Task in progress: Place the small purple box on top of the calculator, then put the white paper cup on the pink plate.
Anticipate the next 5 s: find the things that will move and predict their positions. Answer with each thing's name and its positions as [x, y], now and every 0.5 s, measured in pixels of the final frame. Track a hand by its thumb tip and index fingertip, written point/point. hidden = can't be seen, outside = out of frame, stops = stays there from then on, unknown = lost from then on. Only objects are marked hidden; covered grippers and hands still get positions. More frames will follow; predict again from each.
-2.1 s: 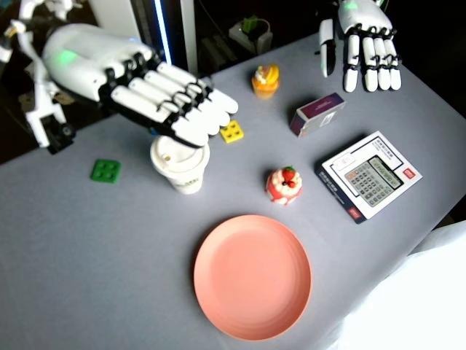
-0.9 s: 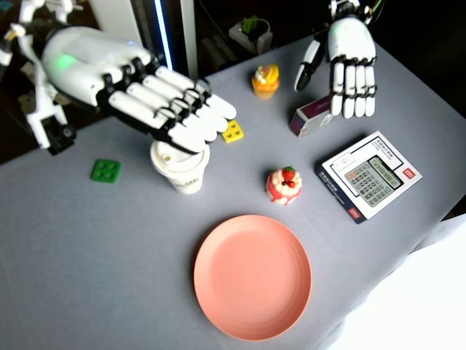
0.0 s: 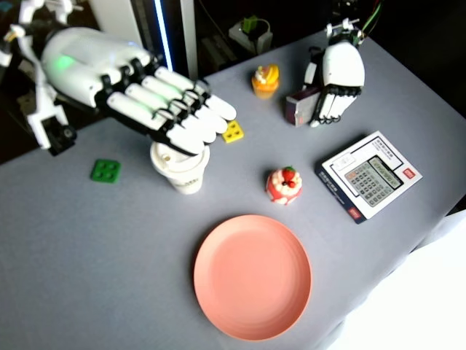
small purple box: [307, 106] [329, 91] [356, 95] [373, 117] [374, 123] [375, 133] [377, 141] [378, 152] [384, 156] stops
left robot hand: [194, 107]/[233, 116] [194, 107]/[233, 117] [195, 109]/[234, 118] [197, 109]/[237, 117] [196, 110]/[235, 120] [196, 112]/[235, 122] [197, 112]/[236, 123] [197, 112]/[236, 123] [197, 109]/[236, 118] [198, 92]/[238, 94] [196, 95]/[236, 99]
right robot hand: [304, 95]/[314, 125] [325, 82]/[342, 112] [348, 86]/[370, 117] [362, 109]/[384, 140] [362, 114]/[383, 147] [362, 127]/[384, 155] [361, 139]/[384, 163] [361, 146]/[406, 179] [345, 138]/[415, 168] [348, 108]/[425, 116] [347, 90]/[425, 79]

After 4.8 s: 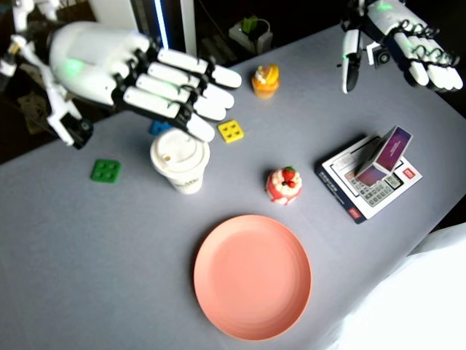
white paper cup: [181, 160] [181, 160] [181, 160] [183, 159] [188, 159] [206, 179] [251, 213] [264, 248] [260, 260] [261, 255] [261, 254]
left robot hand: [198, 85]/[238, 81] [192, 111]/[232, 127] [183, 133]/[219, 161] [182, 137]/[219, 168] [186, 139]/[221, 168] [205, 154]/[241, 186] [243, 190]/[291, 237] [254, 218]/[302, 285] [255, 227]/[307, 306] [265, 211]/[314, 287] [272, 191]/[343, 268]
right robot hand: [346, 91]/[424, 83] [349, 87]/[427, 74] [347, 87]/[422, 75] [348, 88]/[421, 76] [348, 89]/[418, 79] [350, 90]/[419, 80] [347, 90]/[416, 82] [343, 95]/[411, 89] [340, 96]/[409, 91] [339, 96]/[410, 91] [336, 96]/[405, 94]

